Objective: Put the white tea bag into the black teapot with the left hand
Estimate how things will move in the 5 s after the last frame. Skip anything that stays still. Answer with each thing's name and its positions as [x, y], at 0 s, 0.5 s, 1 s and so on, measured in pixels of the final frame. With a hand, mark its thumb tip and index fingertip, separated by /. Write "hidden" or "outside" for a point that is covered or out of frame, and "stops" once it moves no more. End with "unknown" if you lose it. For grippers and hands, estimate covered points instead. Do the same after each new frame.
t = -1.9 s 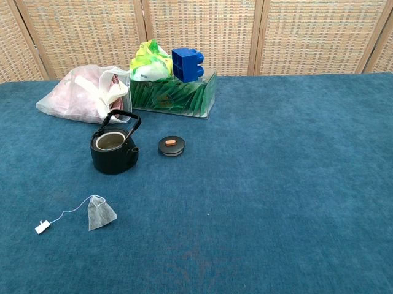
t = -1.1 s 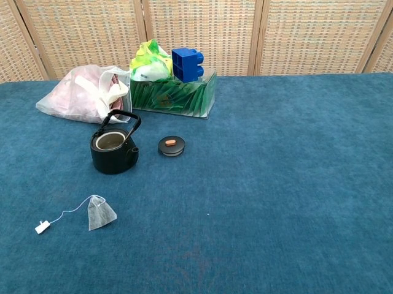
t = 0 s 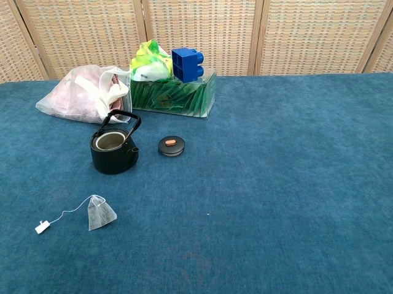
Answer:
white tea bag: [99, 214] [99, 214] [99, 214] [99, 214] [99, 214] [99, 214] [98, 214] [98, 214] [98, 214] [98, 213] [92, 202]
robot hand: outside [8, 230]/[23, 208] [26, 235]/[38, 215] [36, 237]/[46, 220] [43, 237]/[52, 221] [46, 235]/[49, 224] [47, 234]/[47, 225] [48, 228]/[47, 224] [49, 223]/[48, 220] [43, 188]/[42, 184] [41, 141]/[40, 137]

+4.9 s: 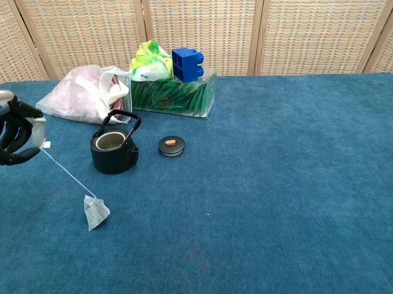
white tea bag: [95, 211] [84, 164] [94, 139] [90, 134] [97, 129] [114, 122] [111, 138] [110, 142] stops
robot hand: [39, 149]/[38, 146] [50, 109]/[49, 104] [59, 72]/[57, 68] [63, 68]/[61, 65] [70, 65]/[68, 61] [82, 59]/[80, 56] [74, 88]/[72, 84] [55, 130]/[54, 126] [42, 152]/[56, 137] [39, 158]/[66, 125] [52, 145]/[87, 126]

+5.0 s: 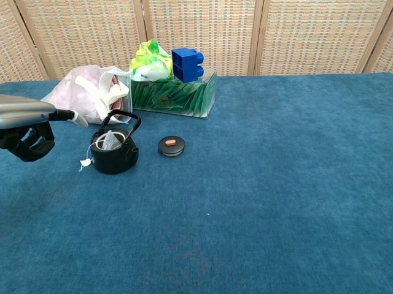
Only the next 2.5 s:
robot hand: [52, 145]/[87, 126] [76, 153]/[106, 138] [84, 160]/[114, 146] [77, 139]/[108, 122] [57, 112]/[85, 93] [0, 71]/[9, 53]

